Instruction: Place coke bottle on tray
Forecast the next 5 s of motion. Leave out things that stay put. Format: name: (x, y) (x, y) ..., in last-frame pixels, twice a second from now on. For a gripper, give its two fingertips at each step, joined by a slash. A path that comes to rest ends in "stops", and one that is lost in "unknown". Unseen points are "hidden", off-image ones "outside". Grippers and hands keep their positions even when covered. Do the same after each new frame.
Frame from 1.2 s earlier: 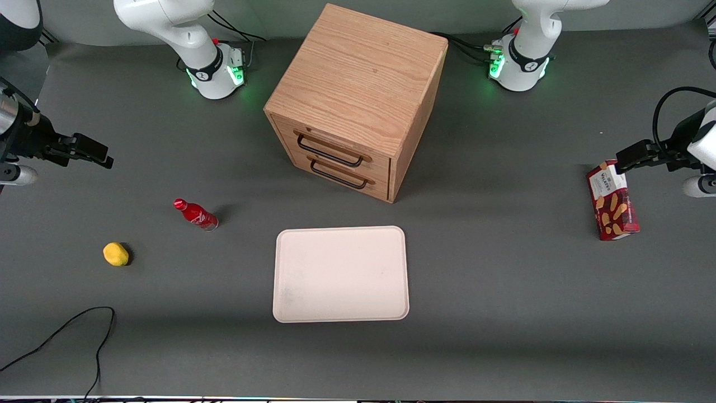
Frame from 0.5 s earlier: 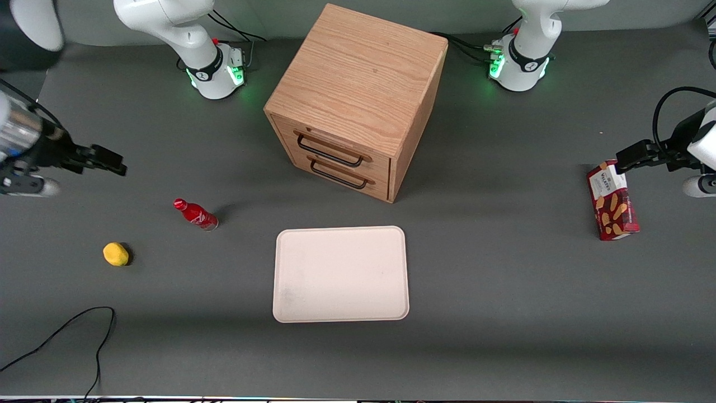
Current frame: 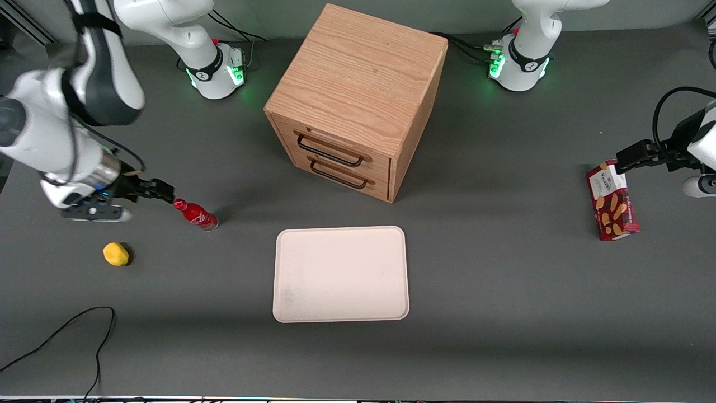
red coke bottle: (197, 215) (197, 215) (197, 215) (196, 215) (195, 216) (170, 215) (151, 220) (208, 262) (248, 285) (277, 300) (283, 301)
gripper: (138, 200)/(172, 201) (167, 207)/(198, 207) (174, 209)/(205, 209) (184, 211)/(198, 210) (180, 212)/(194, 211) (146, 214)/(162, 212) (124, 211)/(142, 209) (187, 259)/(205, 254) (246, 294)/(261, 290) (261, 298)/(275, 294) (266, 301)/(284, 297)

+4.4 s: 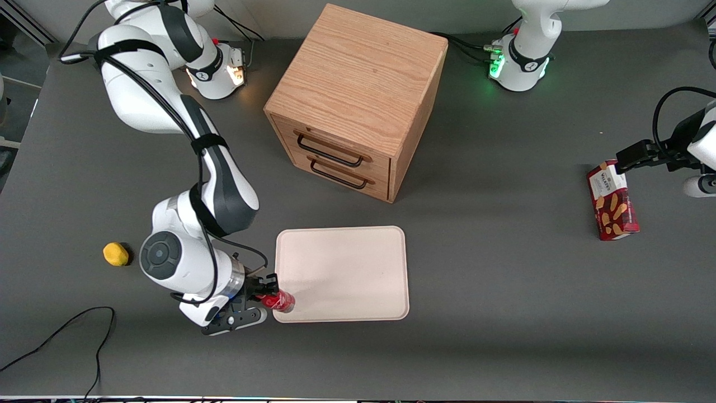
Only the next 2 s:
gripper: (260, 297)/(274, 293) (267, 300)/(282, 297) (256, 303)/(289, 296) (220, 285)/(257, 278) (145, 202)/(181, 199)

